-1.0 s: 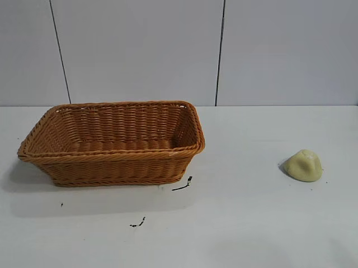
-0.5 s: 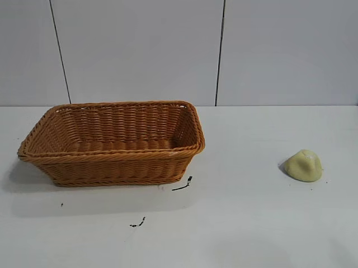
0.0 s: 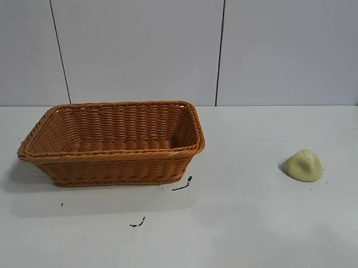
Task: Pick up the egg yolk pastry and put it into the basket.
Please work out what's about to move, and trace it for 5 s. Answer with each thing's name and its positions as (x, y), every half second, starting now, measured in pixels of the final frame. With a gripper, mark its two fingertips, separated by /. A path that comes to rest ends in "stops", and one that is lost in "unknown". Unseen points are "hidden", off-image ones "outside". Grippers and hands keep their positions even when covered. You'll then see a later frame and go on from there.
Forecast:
pale yellow egg yolk pastry: (304, 166) (304, 166) (304, 166) (304, 166) (304, 166) (304, 166) (298, 138) (290, 94) (282, 51) (195, 65) (131, 90)
black robot gripper: outside outside (321, 110)/(356, 106) (291, 147)/(344, 144) (284, 158)/(335, 154) (283, 171)/(329, 167) (280, 148)/(319, 141) (276, 104)/(306, 95) (272, 61)/(294, 48) (188, 75)/(206, 62) (123, 90)/(145, 76)

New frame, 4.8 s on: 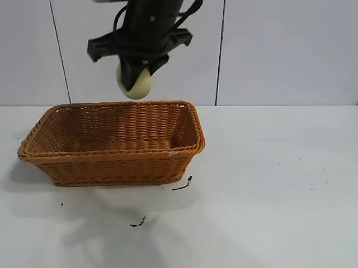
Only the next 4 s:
pale yellow egg yolk pastry: (134, 80) (127, 104) (120, 129) (116, 143) stops
black robot gripper: (128, 91)/(145, 77) (115, 88)/(145, 75) (103, 85)/(145, 73) (141, 78)/(189, 69) (241, 67)/(285, 64) (281, 63)/(327, 63) (305, 26)/(357, 25) outside outside

